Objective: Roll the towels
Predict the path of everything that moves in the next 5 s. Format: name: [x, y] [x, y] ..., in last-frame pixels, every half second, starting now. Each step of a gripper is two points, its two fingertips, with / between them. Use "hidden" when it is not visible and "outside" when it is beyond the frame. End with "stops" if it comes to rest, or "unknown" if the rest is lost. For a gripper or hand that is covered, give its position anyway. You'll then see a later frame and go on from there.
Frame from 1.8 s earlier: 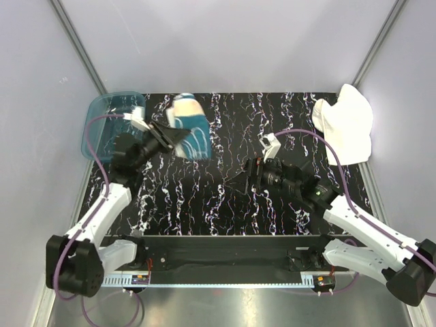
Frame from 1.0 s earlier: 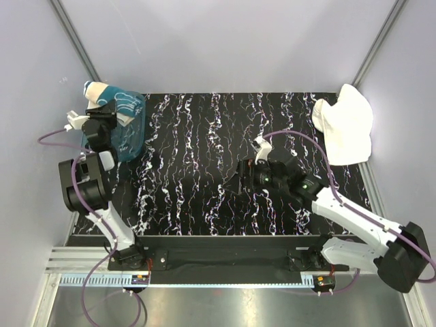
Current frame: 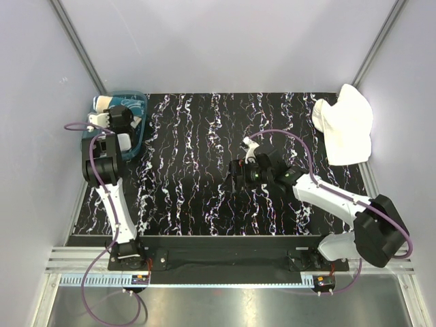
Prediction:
white towel: [345, 126] [345, 126] [345, 126] [345, 126] [345, 126] [345, 126] [344, 127] [338, 129] [315, 137] [292, 146] [274, 151]
robot's left gripper: [121, 112]/[121, 107] [122, 116]/[121, 110] [119, 123]/[117, 105] [113, 128]/[113, 107] [111, 126]/[119, 106] [132, 162]/[152, 153] [132, 169]/[155, 163] [134, 169]/[156, 163] [137, 171]/[158, 164] [150, 171]/[169, 164] [141, 171]/[162, 164]
robot's right gripper: [221, 188]/[238, 185] [220, 186]/[236, 183] [221, 185]/[237, 182] [232, 169]/[251, 168] [291, 130]/[311, 140] [322, 146]/[340, 155] [329, 160]/[329, 160] [306, 154]/[306, 154] [269, 117]/[269, 117] [255, 167]/[255, 167] [182, 139]/[203, 139]

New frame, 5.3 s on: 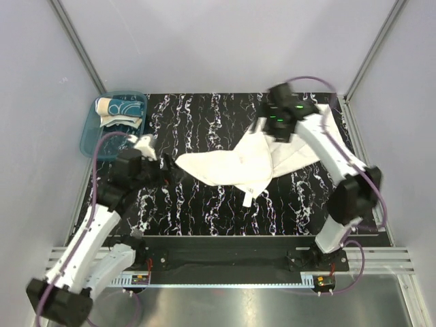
white towel: [268, 151] [268, 151] [268, 150] [268, 150] [268, 149] [265, 148] [257, 150] [249, 157] [246, 168] [244, 175] [243, 174]
robot's left gripper: [164, 175]/[184, 173] [226, 184]/[246, 192] [247, 186]/[264, 196] [250, 192]/[253, 195] [242, 192]/[242, 192] [193, 174]/[194, 174] [181, 162]/[181, 162] [173, 142]/[173, 142] [171, 146]/[171, 146] [172, 149]/[173, 149] [173, 149]/[173, 149]
robot's right gripper: [252, 132]/[274, 140] [295, 144]/[316, 156] [311, 144]/[331, 158] [311, 144]/[331, 158] [303, 147]/[322, 160] [293, 157]/[309, 168] [297, 167]/[297, 167] [264, 193]/[270, 196] [306, 170]/[322, 186] [324, 173]/[336, 187] [330, 165]/[335, 170]

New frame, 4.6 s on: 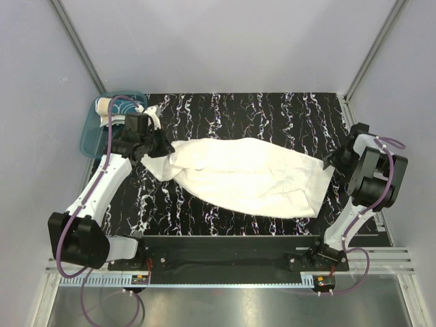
white towel: [244, 175] [243, 173] [243, 172] [245, 147] [243, 192] [246, 185] [245, 174] [244, 165] stops
robot's left gripper: [173, 150]/[173, 150] [172, 149]/[172, 149] [169, 149]/[169, 149] [139, 132]/[139, 132] [112, 134]/[112, 134] [164, 129]/[164, 129] [168, 125]/[168, 125] [151, 133]/[167, 125] [136, 131]/[156, 121] [143, 194]/[158, 183] [143, 203]/[153, 193]
robot's right gripper: [326, 170]/[337, 183] [331, 166]/[331, 167] [332, 156]/[332, 156] [362, 119]/[362, 119] [377, 127]/[377, 127] [340, 138]/[340, 138] [326, 126]/[326, 126] [323, 115]/[332, 127] [334, 117]/[348, 132] [325, 145]/[339, 161] [325, 144]/[339, 160]

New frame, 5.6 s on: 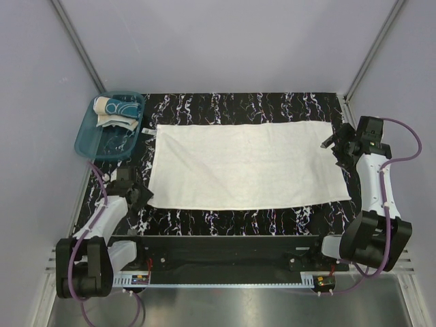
white towel: [245, 166] [245, 167] [247, 166] [247, 166] [246, 166] [245, 167] [244, 169] [243, 169] [245, 161] [246, 155] [245, 154]
robot's left gripper: [146, 202]/[151, 197] [149, 197]/[149, 197] [155, 182]/[155, 182] [158, 182]/[158, 182] [156, 181]/[156, 181] [155, 183]/[155, 183] [148, 191]/[148, 191] [146, 178]/[146, 178] [148, 147]/[148, 147] [150, 138]/[150, 138] [149, 136]/[149, 136]
robot's right gripper: [323, 146]/[337, 162] [324, 148]/[338, 163] [348, 180]/[359, 199] [342, 189]/[352, 207] [345, 194]/[349, 204] [339, 192]/[339, 192] [351, 180]/[351, 180] [354, 172]/[354, 172] [348, 145]/[348, 145] [338, 135]/[338, 135] [338, 130]/[338, 130]

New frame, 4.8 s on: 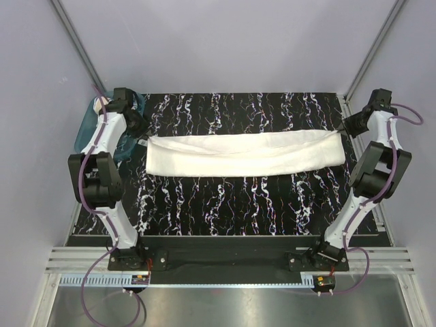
robot's left gripper: [149, 136]/[149, 136] [150, 139]/[150, 139] [152, 138]/[152, 138] [150, 138]/[164, 125] [145, 129]/[161, 116] [150, 159]/[169, 149] [146, 168]/[164, 158] [147, 168]/[165, 158] [146, 180]/[164, 169] [143, 181]/[161, 169] [146, 180]/[160, 165]
robot's right gripper: [338, 131]/[338, 131] [334, 130]/[334, 130] [329, 133]/[329, 133] [326, 127]/[332, 141] [334, 120]/[344, 137] [335, 169]/[343, 182] [335, 157]/[341, 169] [332, 163]/[335, 168] [334, 165]/[334, 165] stops

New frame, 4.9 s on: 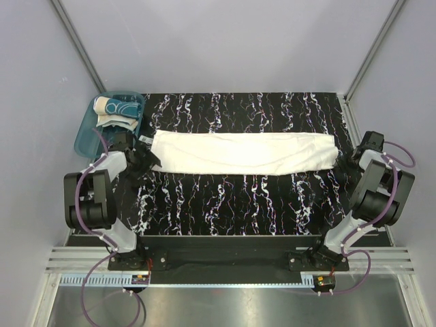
white towel: [243, 153] [243, 154] [246, 148] [247, 150] [242, 149] [240, 170] [235, 173] [218, 170] [201, 171] [191, 170] [187, 174]
robot's left gripper: [146, 182]/[160, 166] [153, 165]/[154, 165] [146, 145]/[146, 145] [141, 131]/[141, 131] [141, 123]/[141, 122] [143, 180]/[145, 178] [135, 185]/[149, 171] [137, 184]/[154, 169] [134, 182]/[151, 168] [133, 182]/[150, 168] [128, 186]/[146, 172]
robot's right gripper: [335, 167]/[335, 167] [334, 168]/[334, 168] [348, 149]/[348, 149] [361, 135]/[361, 135] [356, 134]/[356, 134] [341, 178]/[341, 178] [339, 167]/[339, 167] [265, 124]/[265, 124] [195, 136]/[195, 136] [162, 131]/[162, 131] [148, 173]/[151, 172]

